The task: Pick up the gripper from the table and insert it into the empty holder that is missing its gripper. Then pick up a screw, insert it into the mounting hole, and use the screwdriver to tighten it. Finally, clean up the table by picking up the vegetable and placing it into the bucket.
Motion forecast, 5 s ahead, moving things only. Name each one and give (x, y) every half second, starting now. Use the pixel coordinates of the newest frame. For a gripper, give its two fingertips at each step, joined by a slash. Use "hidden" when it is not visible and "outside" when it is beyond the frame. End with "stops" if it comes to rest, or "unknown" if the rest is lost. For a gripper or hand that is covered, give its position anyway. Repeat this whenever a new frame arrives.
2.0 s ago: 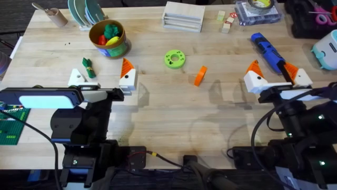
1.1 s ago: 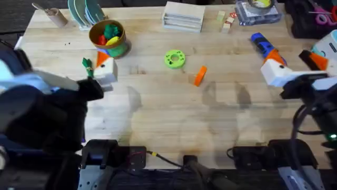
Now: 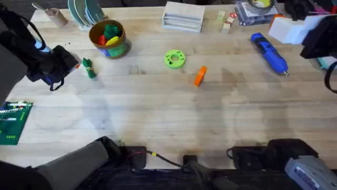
left gripper: (59, 55)/(78, 65) (55, 21)/(102, 35) (31, 27)/(107, 17) (39, 15)/(119, 12) (72, 17)/(142, 21) (91, 37)/(151, 41) (92, 52)/(147, 53) (90, 57)/(143, 53) (101, 68)/(147, 66) stops

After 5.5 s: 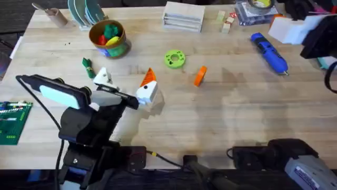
left gripper: (104, 67)/(150, 67) (101, 66)/(147, 67) (98, 66)/(145, 66) (99, 65)/(145, 67) (116, 67)/(158, 80) (129, 70)/(168, 92) (130, 71)/(169, 94) stops
right gripper: (276, 14)/(299, 15) (276, 14)/(299, 15) (276, 14)/(299, 15) (276, 14)/(299, 15) (276, 14)/(299, 15) (267, 23)/(289, 19) (244, 46)/(263, 30) (217, 61)/(235, 44) (212, 69)/(224, 43) (215, 75)/(212, 47) (212, 88)/(193, 64)

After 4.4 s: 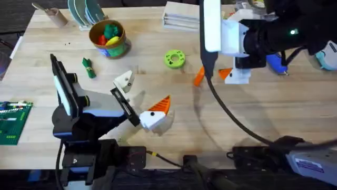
orange gripper finger: (200, 76) (200, 76) (200, 76) (200, 76) (200, 76) hidden (199, 76) hidden (196, 70) (191, 72) (172, 72)
right gripper: (216, 72)/(217, 43) (212, 87)/(194, 62) (210, 90)/(191, 69) (208, 88)/(191, 69) (205, 86)/(192, 71) (200, 82)/(195, 75) (199, 80)/(195, 75) (198, 74)/(196, 69) (192, 68)/(193, 64) (189, 71)/(190, 68) (171, 69)/(173, 72)

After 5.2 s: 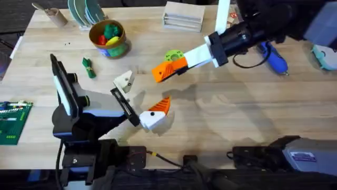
orange gripper finger: (165, 72) (150, 78) (144, 80) (144, 80) (145, 77) (145, 74) (146, 73) (145, 76) (144, 78) (141, 77) (133, 78)
left gripper: (131, 71)/(170, 96) (133, 72)/(171, 98) (133, 71)/(171, 97) (132, 71)/(170, 97) (132, 71)/(170, 97) (132, 71)/(170, 97) (132, 71)/(170, 96) (132, 71)/(170, 96) (131, 71)/(170, 96) (129, 70)/(168, 93) (125, 69)/(165, 89)
right gripper: (164, 68)/(166, 74) (152, 73)/(156, 80) (146, 73)/(151, 82) (146, 73)/(151, 82) (147, 70)/(152, 80) (147, 68)/(152, 77) (147, 67)/(152, 77) (146, 69)/(151, 79) (146, 72)/(150, 80) (142, 70)/(147, 79) (131, 71)/(136, 80)

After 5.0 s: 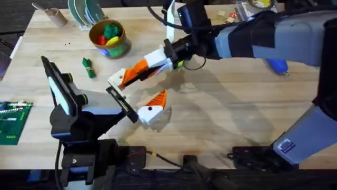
orange gripper finger: (133, 78) (132, 78) (133, 78) (132, 78) (137, 81) (144, 86) (147, 88) stops
left gripper: (125, 69)/(165, 89) (124, 68)/(165, 89) (126, 69)/(166, 91) (126, 69)/(165, 91) (144, 73)/(169, 99) (160, 82)/(174, 110) (164, 85)/(176, 115) stops
right gripper: (131, 71)/(136, 80) (128, 71)/(134, 81) (128, 70)/(134, 80) (127, 71)/(134, 80) (131, 72)/(141, 78) (143, 53)/(154, 61) (161, 45)/(169, 52) (167, 54)/(174, 55) (166, 61)/(172, 58) (166, 62)/(172, 59) (168, 62)/(172, 60)

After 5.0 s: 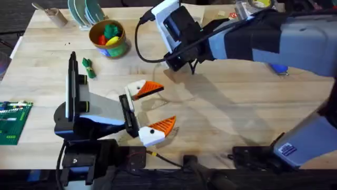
right gripper: (168, 62)/(172, 60) (169, 62)/(171, 60) (169, 59)/(171, 58) (168, 56)/(170, 54) (166, 46)/(167, 44) (156, 53)/(157, 51) (142, 70)/(144, 68) (138, 79)/(139, 78) (137, 83)/(138, 81) stops

